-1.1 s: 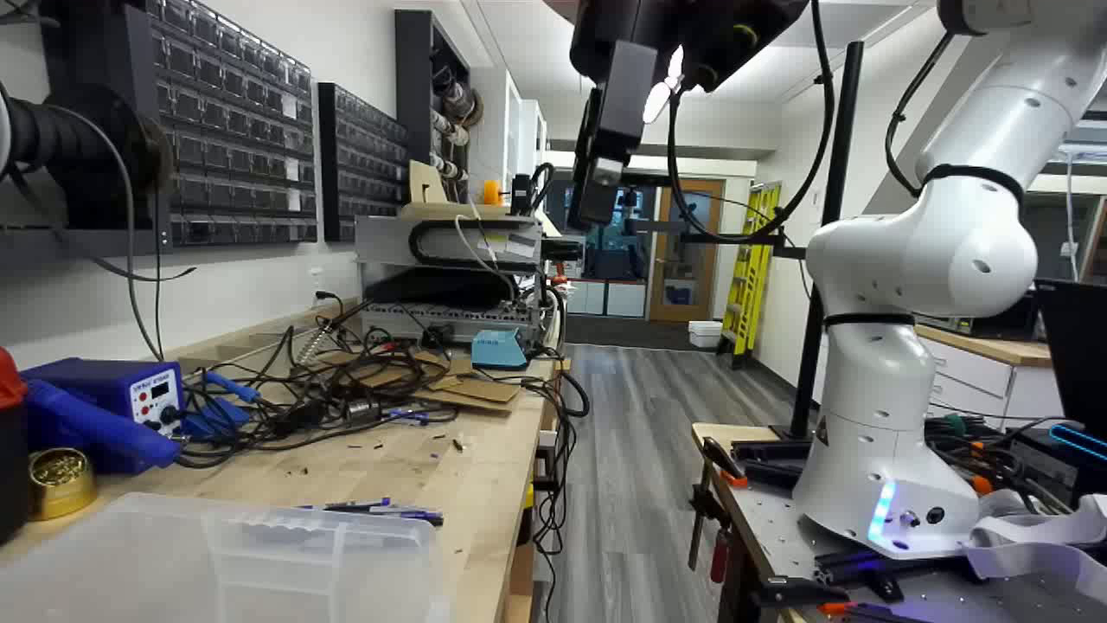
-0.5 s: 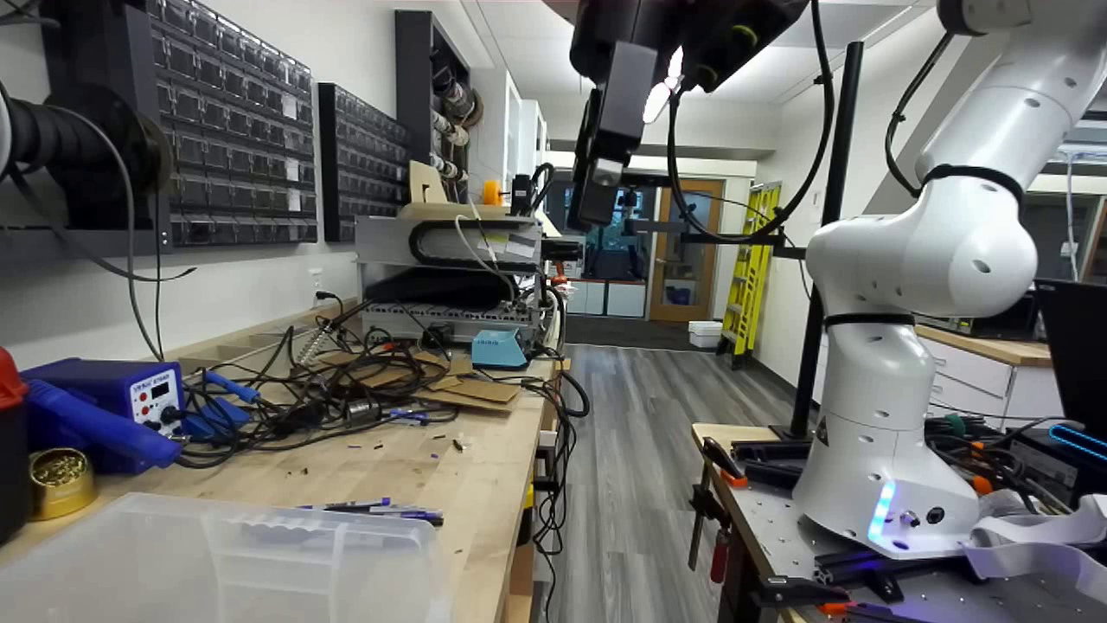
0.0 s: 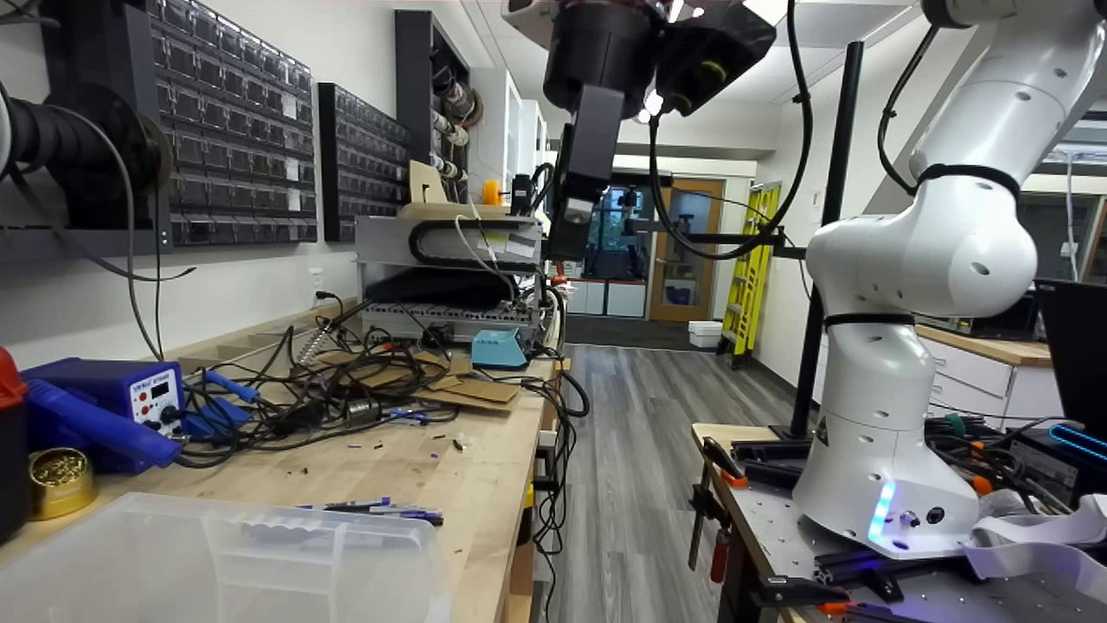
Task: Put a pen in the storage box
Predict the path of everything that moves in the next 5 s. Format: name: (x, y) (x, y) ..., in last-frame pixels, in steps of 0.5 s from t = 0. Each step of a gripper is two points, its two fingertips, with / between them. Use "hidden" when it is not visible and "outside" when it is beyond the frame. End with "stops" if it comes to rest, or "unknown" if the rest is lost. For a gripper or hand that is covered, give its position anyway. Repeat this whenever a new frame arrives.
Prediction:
gripper: (555, 252)/(564, 254) (476, 319)/(465, 344) (423, 360)/(400, 400) (403, 385)/(377, 431) (402, 386)/(375, 432) (397, 392)/(368, 437) (386, 430)/(354, 480) (386, 468)/(352, 521) (397, 493)/(358, 548) (403, 502)/(360, 556) (407, 523)/(375, 566)

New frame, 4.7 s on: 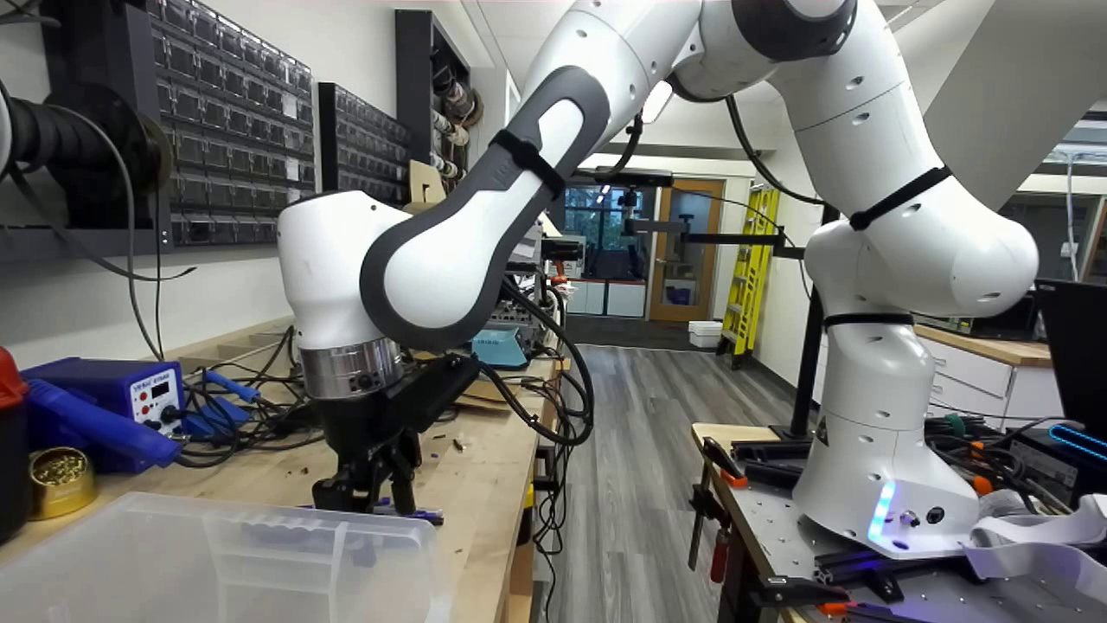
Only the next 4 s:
gray marker with black cap: (329, 536) (329, 537) (336, 538) (350, 535) (350, 519) (308, 493) (251, 465) (204, 508) hidden
blue pen: (346, 507) (346, 507) (346, 507) (333, 496) (336, 488) stops
green pen: (363, 516) (363, 516) (367, 514) (374, 505) (379, 497) stops
gripper: (404, 511)/(366, 559) (412, 521)/(373, 575) (414, 533)/(385, 575) (399, 548)/(389, 562) (387, 534)/(381, 542) (332, 461)/(324, 466) (288, 446)/(278, 451) (252, 516)/(241, 525) (257, 593)/(245, 606)

